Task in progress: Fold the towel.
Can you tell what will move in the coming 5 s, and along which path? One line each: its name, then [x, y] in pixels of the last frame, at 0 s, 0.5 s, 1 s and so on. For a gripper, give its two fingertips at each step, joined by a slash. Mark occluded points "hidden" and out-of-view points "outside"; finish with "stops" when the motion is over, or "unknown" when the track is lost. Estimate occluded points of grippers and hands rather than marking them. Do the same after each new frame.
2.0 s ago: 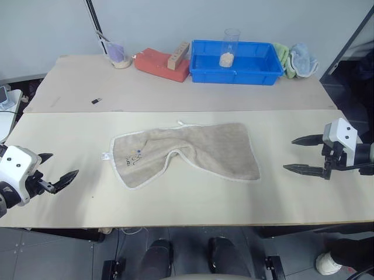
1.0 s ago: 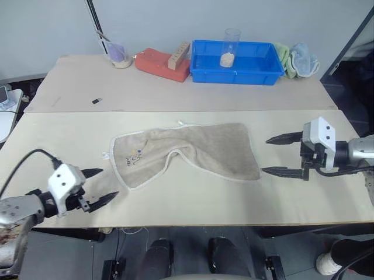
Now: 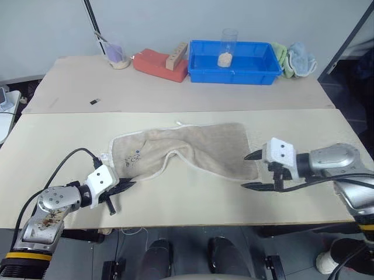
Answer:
beige towel: [187, 149] [185, 149] [182, 132] [182, 116] [187, 141] [188, 154] [188, 152] [190, 151] stops
left gripper: [133, 178]/[136, 181] [123, 178]/[127, 181] [111, 132]/[113, 135] [103, 100]/[106, 102] [108, 153]/[111, 156] [111, 157]/[113, 159] [121, 140]/[124, 145] [140, 140]/[144, 153] [160, 139]/[164, 161] [159, 144]/[162, 166] [157, 148]/[161, 169]
right gripper: [244, 159]/[241, 185] [241, 167]/[240, 179] [255, 139]/[253, 142] [267, 109]/[265, 111] [270, 149]/[267, 152] [265, 157]/[263, 159] [260, 145]/[255, 148] [265, 149]/[253, 153] [269, 152]/[251, 158] [259, 155]/[254, 156] [238, 154]/[234, 156]

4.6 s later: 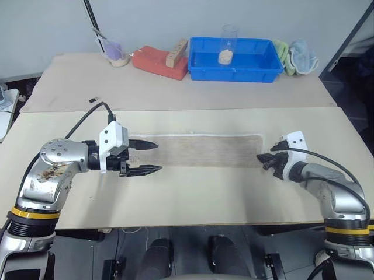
beige towel: [195, 150] [191, 151] [187, 152] [186, 152] [186, 152] [187, 152] [199, 150] [214, 149] [212, 152] [207, 151] [214, 150]
left gripper: [158, 146]/[162, 167] [157, 148]/[161, 170] [155, 150]/[159, 172] [135, 154]/[150, 164] [132, 161]/[146, 162] [135, 162]/[141, 161] [169, 153]/[171, 154] [218, 146]/[222, 150] [223, 152]/[231, 168] [184, 138]/[191, 166] [162, 137]/[170, 166]
right gripper: [259, 155]/[257, 156] [232, 154]/[229, 156] [205, 154]/[201, 156] [205, 138]/[195, 153] [202, 134]/[196, 156] [205, 134]/[202, 158] [230, 138]/[226, 163] [260, 145]/[254, 169] [259, 142]/[250, 164] [240, 131]/[228, 145] [231, 142]/[223, 146]

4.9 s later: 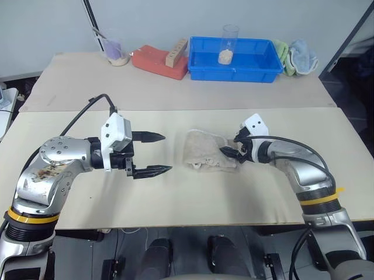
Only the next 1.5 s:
beige towel: [211, 151] [224, 146] [236, 140] [247, 136]
left gripper: [165, 138]/[172, 167] [150, 133]/[160, 161] [135, 129]/[148, 155] [106, 132]/[123, 156]
right gripper: [227, 146]/[220, 149] [248, 125]/[236, 133] [268, 105]/[251, 117] [283, 100]/[265, 120]

